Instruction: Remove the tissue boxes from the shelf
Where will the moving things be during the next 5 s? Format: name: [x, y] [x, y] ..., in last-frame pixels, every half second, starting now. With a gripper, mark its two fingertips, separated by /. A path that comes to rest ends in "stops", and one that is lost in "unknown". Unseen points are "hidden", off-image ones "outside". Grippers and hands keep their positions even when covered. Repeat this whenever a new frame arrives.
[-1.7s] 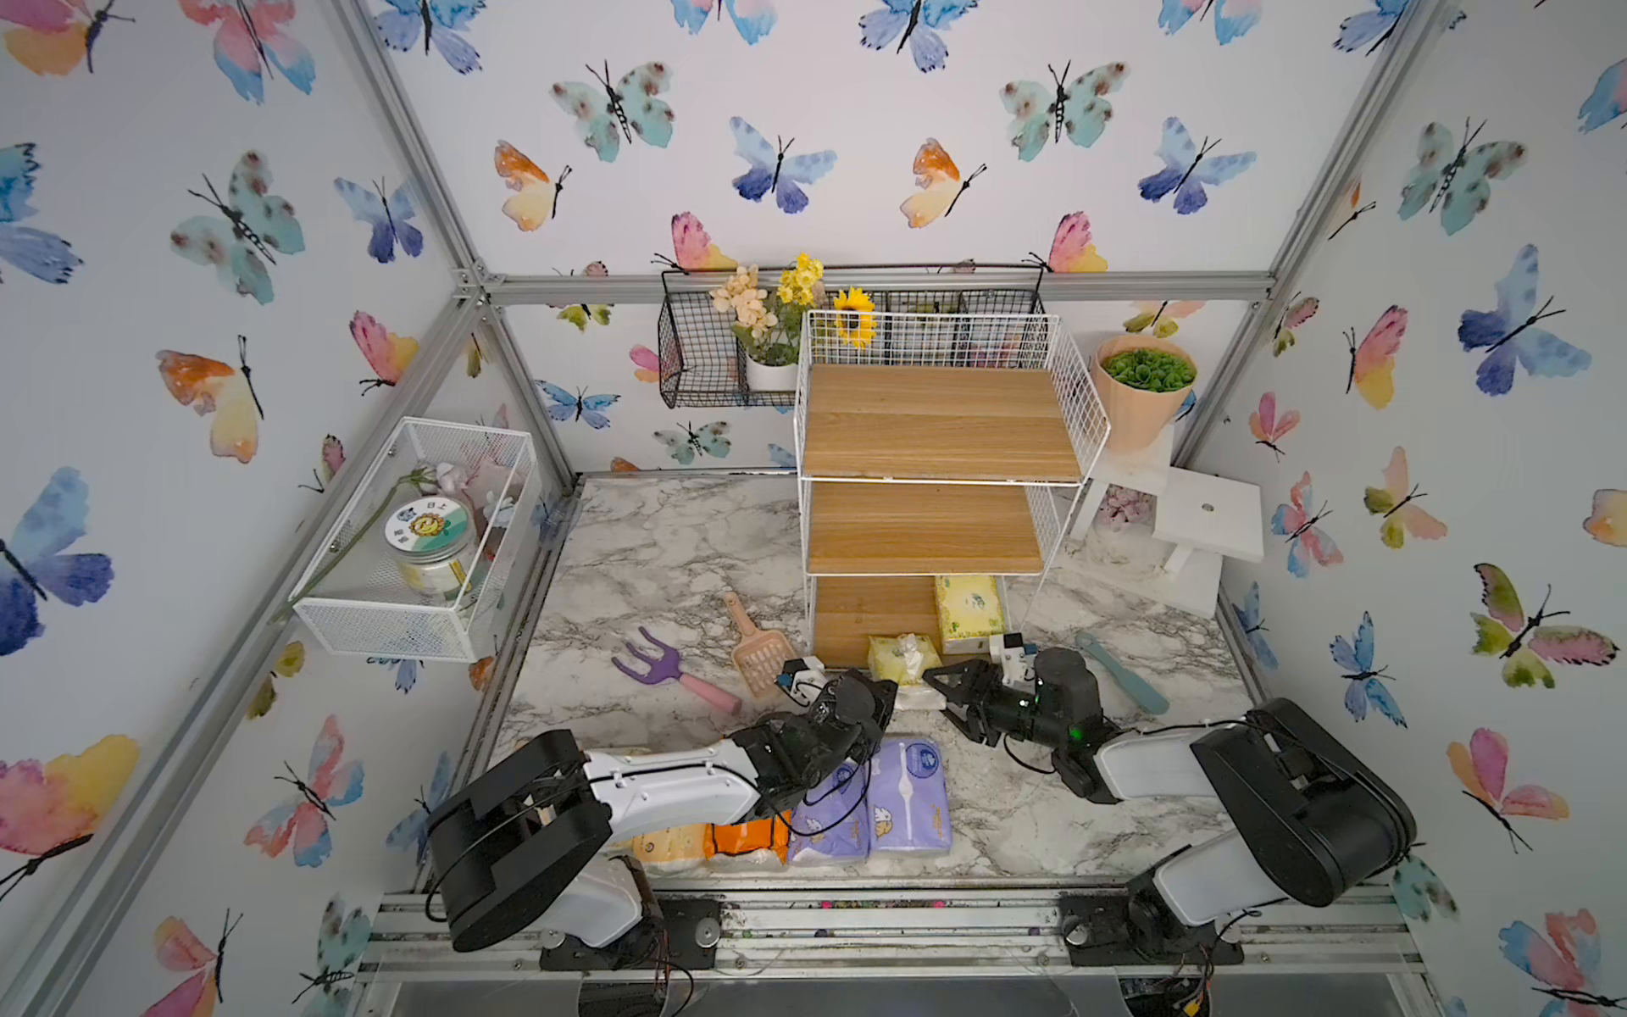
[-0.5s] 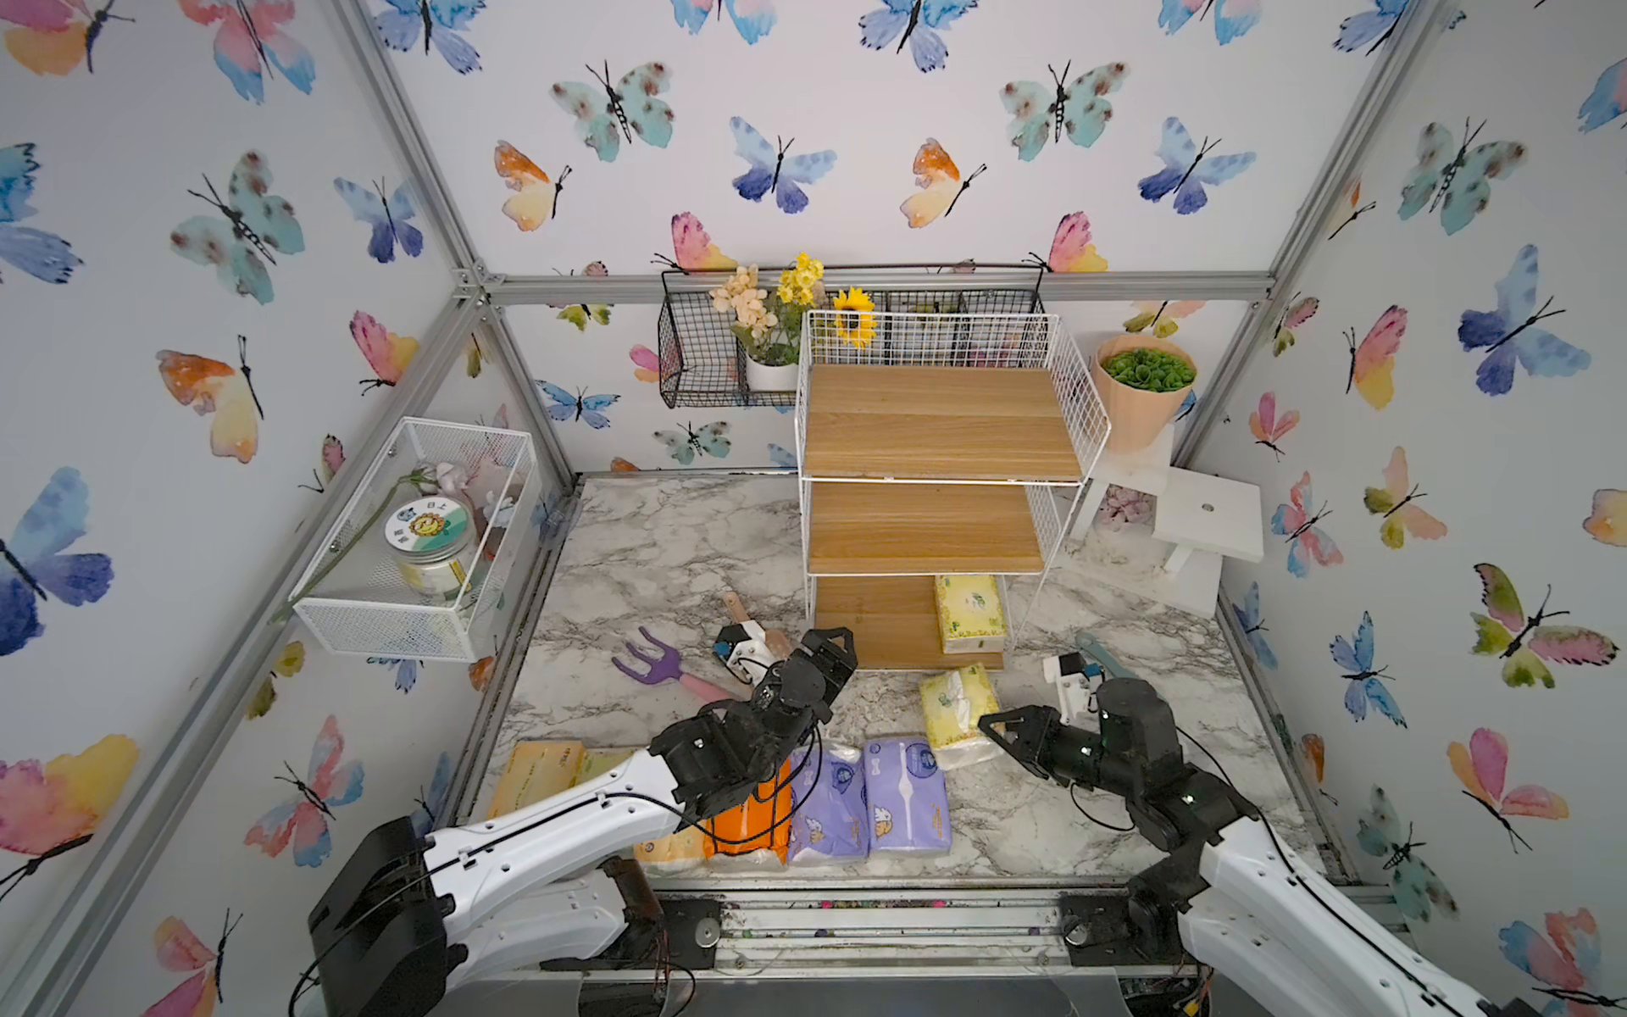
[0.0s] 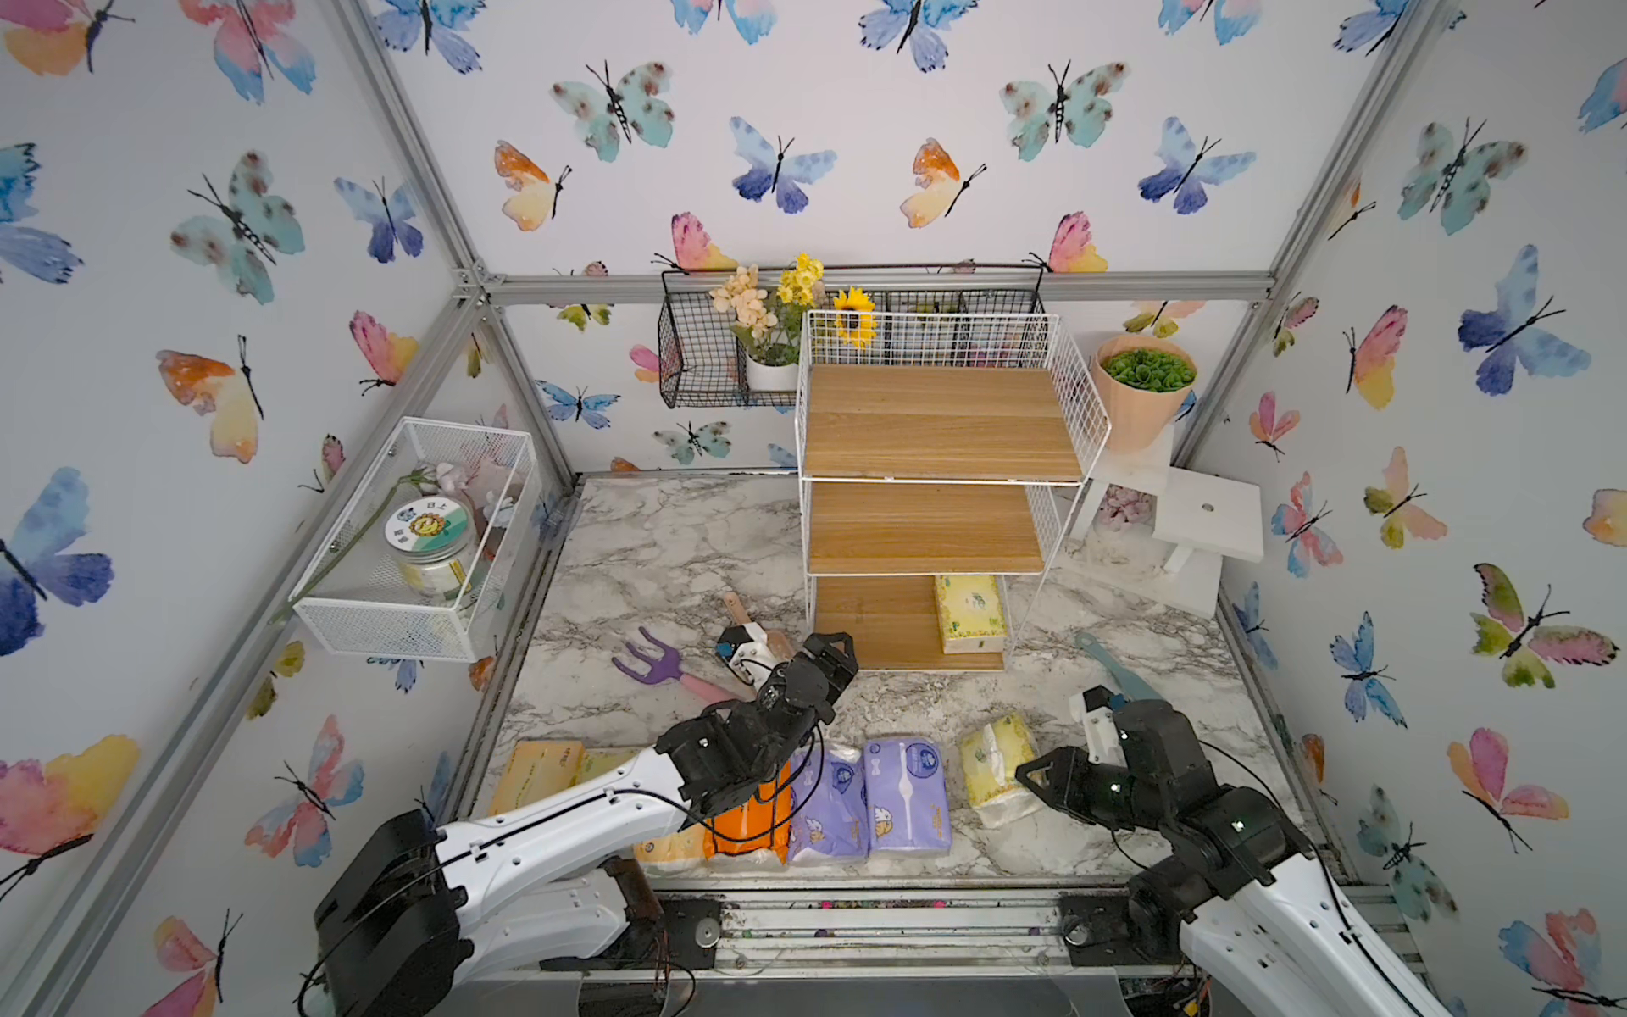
yellow tissue pack: [1002, 770] [998, 782] [992, 788] [981, 794] stops
yellow tissue pack: [969, 610] [969, 610] [969, 610] [969, 610] [969, 610] [969, 608] [967, 604] [957, 615] [951, 630] [953, 641] [956, 653]
robot's left gripper: [816, 681]/[848, 639] [818, 682]/[850, 640] [855, 686]/[890, 650] [882, 678]/[920, 650] [915, 662]/[946, 641] [930, 644]/[950, 630] [942, 623]/[944, 622] [930, 627]/[932, 626] [923, 652]/[924, 650] [925, 663]/[926, 661] [931, 677]/[932, 675]
robot's right gripper: [1012, 768]/[1023, 774] [1014, 758]/[1050, 785] [991, 742]/[1018, 763] [970, 759]/[991, 778] [1038, 701]/[1063, 731] [1051, 692]/[1079, 725] [1050, 691]/[1079, 724] [1026, 685]/[1054, 716] [987, 666]/[1006, 700] [977, 652]/[990, 688] [970, 656]/[980, 689]

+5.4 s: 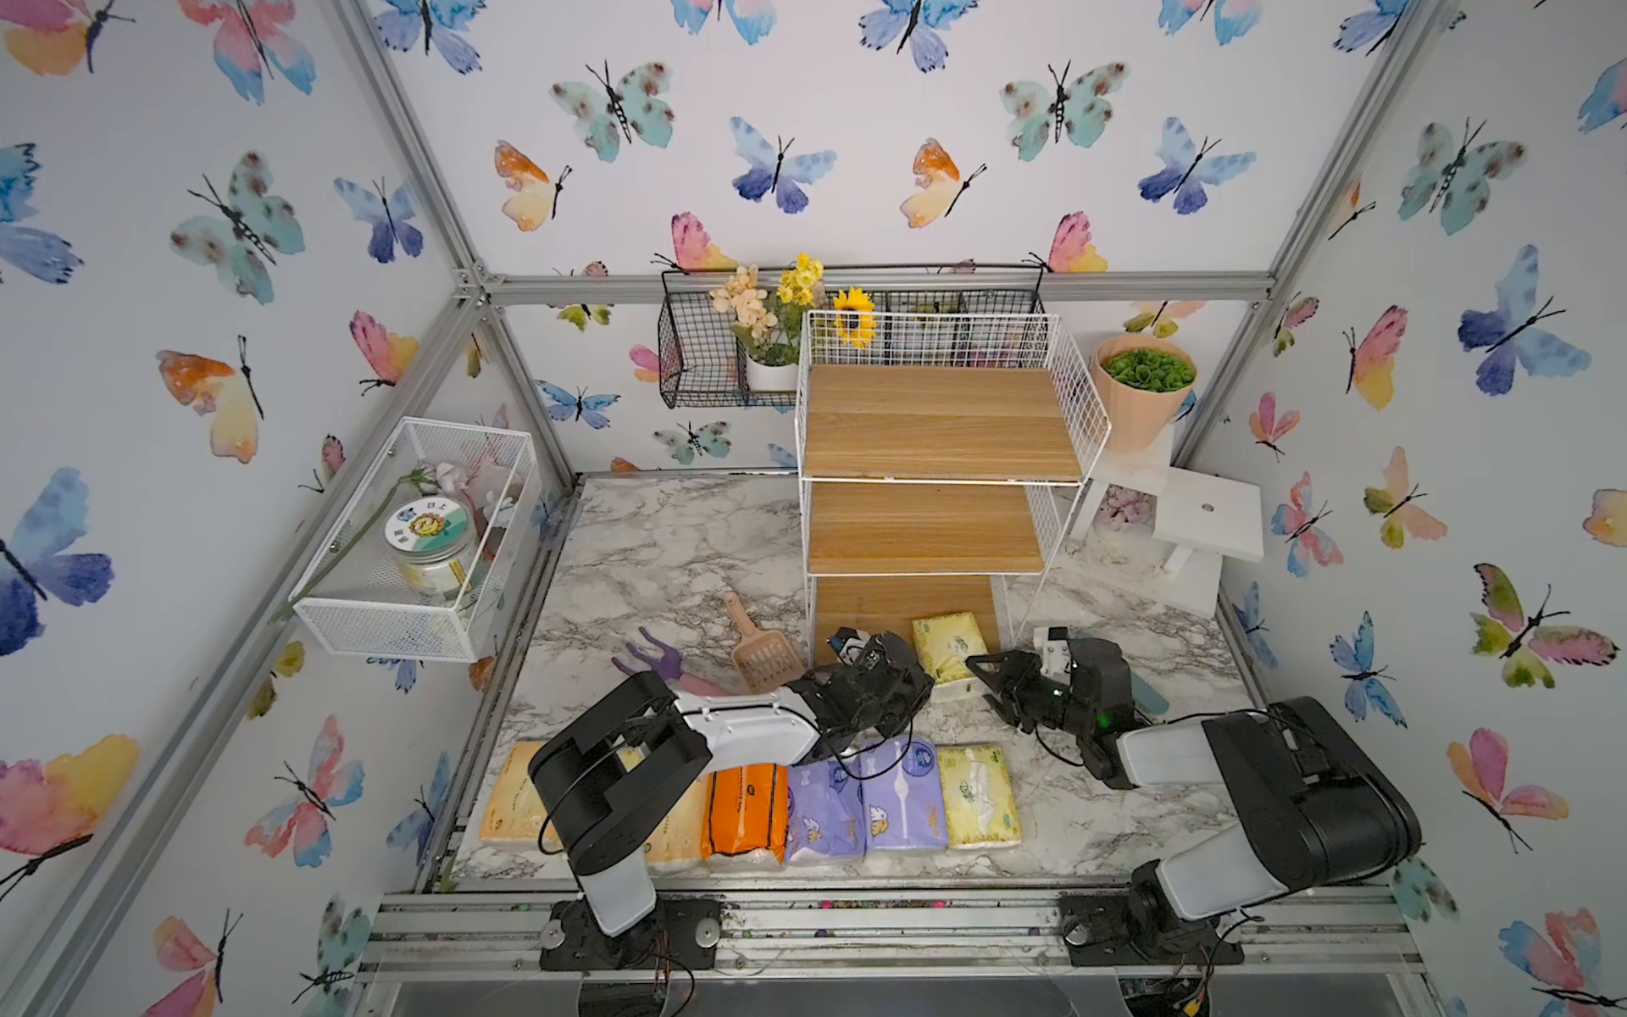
yellow tissue pack: [951, 651] [956, 656] [966, 674] [979, 668] [987, 670] [996, 695] [1023, 736] [1064, 768] [1052, 772] stops
robot's left gripper: [931, 684]/[932, 682] [915, 697]/[945, 657] [902, 693]/[938, 649] [928, 689]/[957, 649] [956, 672]/[968, 655] [964, 687]/[974, 673] [1018, 735]/[1035, 725] [1036, 759]/[1056, 750] [1004, 756]/[1056, 735] [911, 700]/[974, 673] [710, 679]/[766, 636]
robot's right gripper: [966, 656]/[971, 674] [972, 663]/[976, 675] [985, 682]/[990, 692] [1007, 686]/[1008, 696] [1012, 684]/[1011, 696] [1036, 664]/[1047, 702] [1127, 619]/[1153, 663] [1140, 623]/[1165, 668] [1126, 635]/[1153, 681] [1100, 655]/[1131, 700] [1097, 622]/[1149, 661]

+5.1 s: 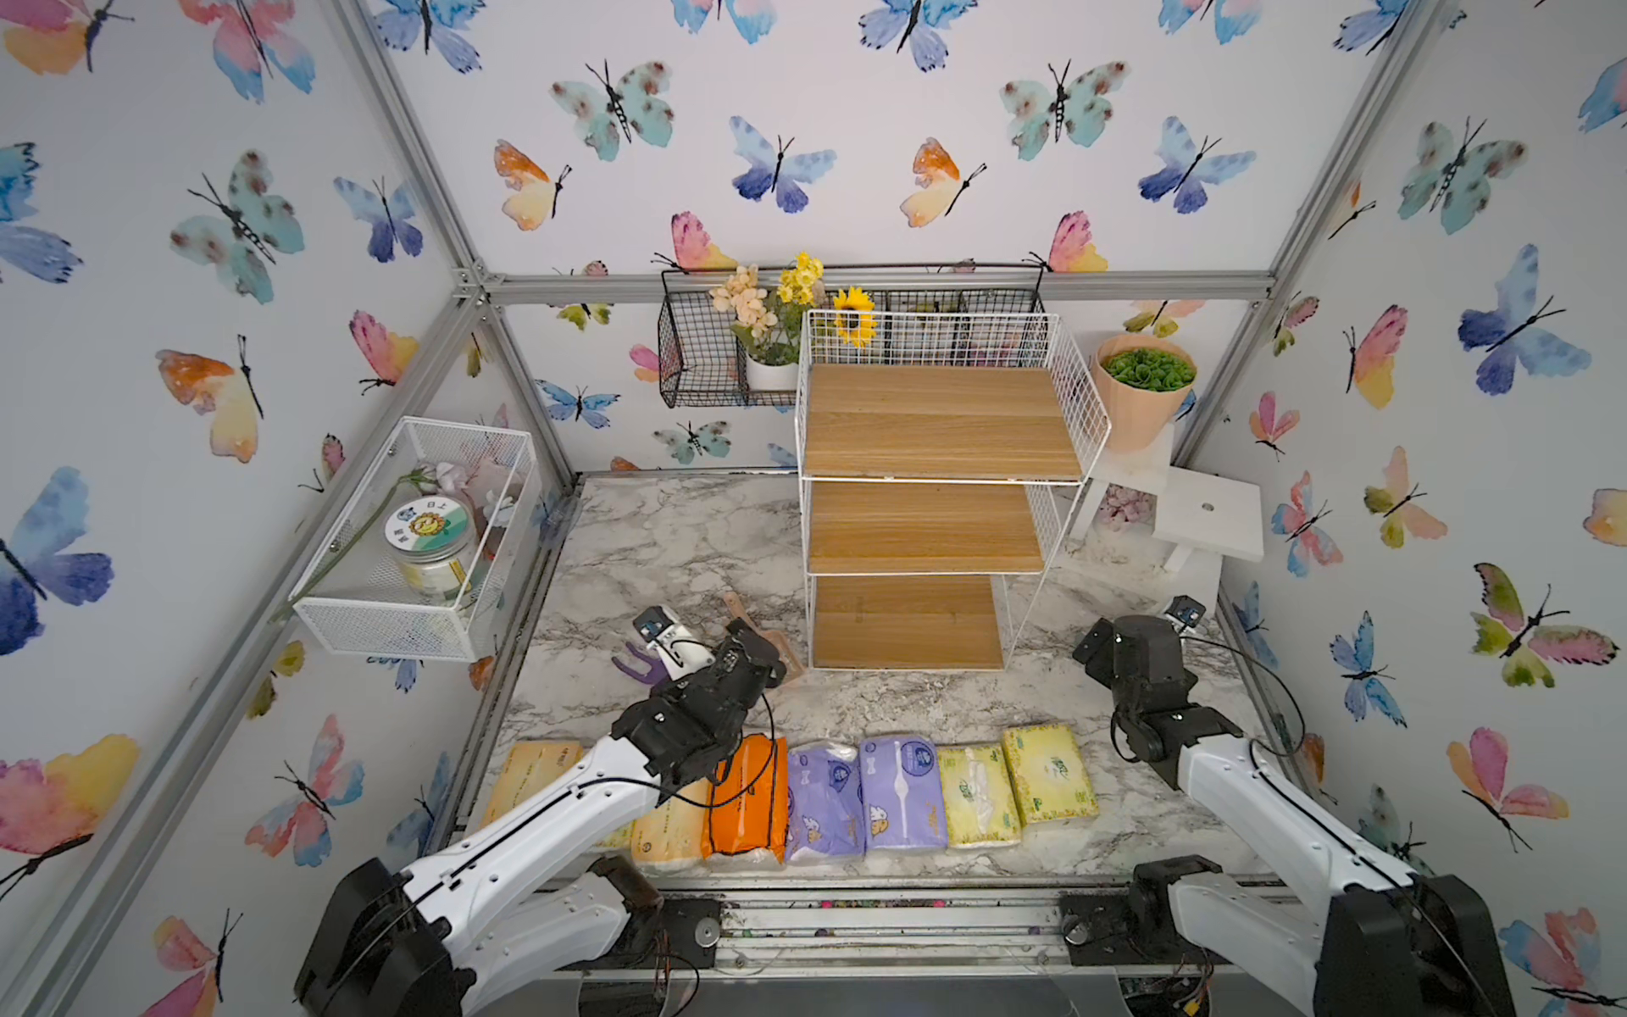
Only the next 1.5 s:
robot's left gripper: [687, 671]/[743, 626] [574, 676]/[633, 633] [582, 665]/[647, 638] [613, 638]/[678, 626]
robot's right gripper: [1101, 620]/[1155, 657] [1094, 601]/[1157, 620] [1073, 615]/[1134, 623] [1073, 612]/[1134, 619]

